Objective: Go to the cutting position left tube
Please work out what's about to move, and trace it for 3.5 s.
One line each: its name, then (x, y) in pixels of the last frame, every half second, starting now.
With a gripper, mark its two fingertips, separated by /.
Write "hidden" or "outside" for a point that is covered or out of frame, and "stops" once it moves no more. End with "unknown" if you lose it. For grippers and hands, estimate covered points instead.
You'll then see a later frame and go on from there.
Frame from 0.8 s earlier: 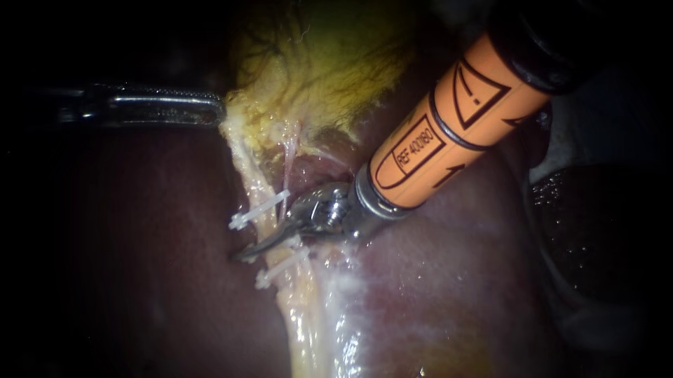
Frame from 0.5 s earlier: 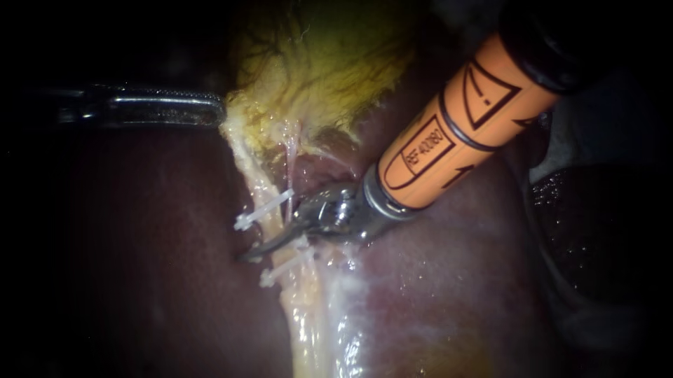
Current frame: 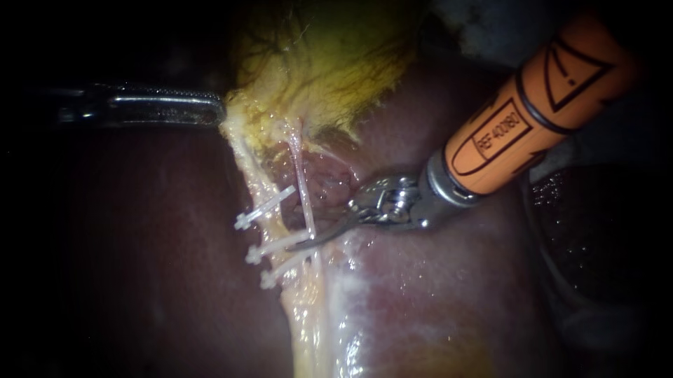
right gripper: (286, 237)/(287, 249) (310, 212)/(324, 246) (310, 204)/(326, 245) (294, 207)/(306, 247) (279, 210)/(286, 248) (258, 218)/(262, 251) (219, 226)/(237, 259) (200, 238)/(221, 270)

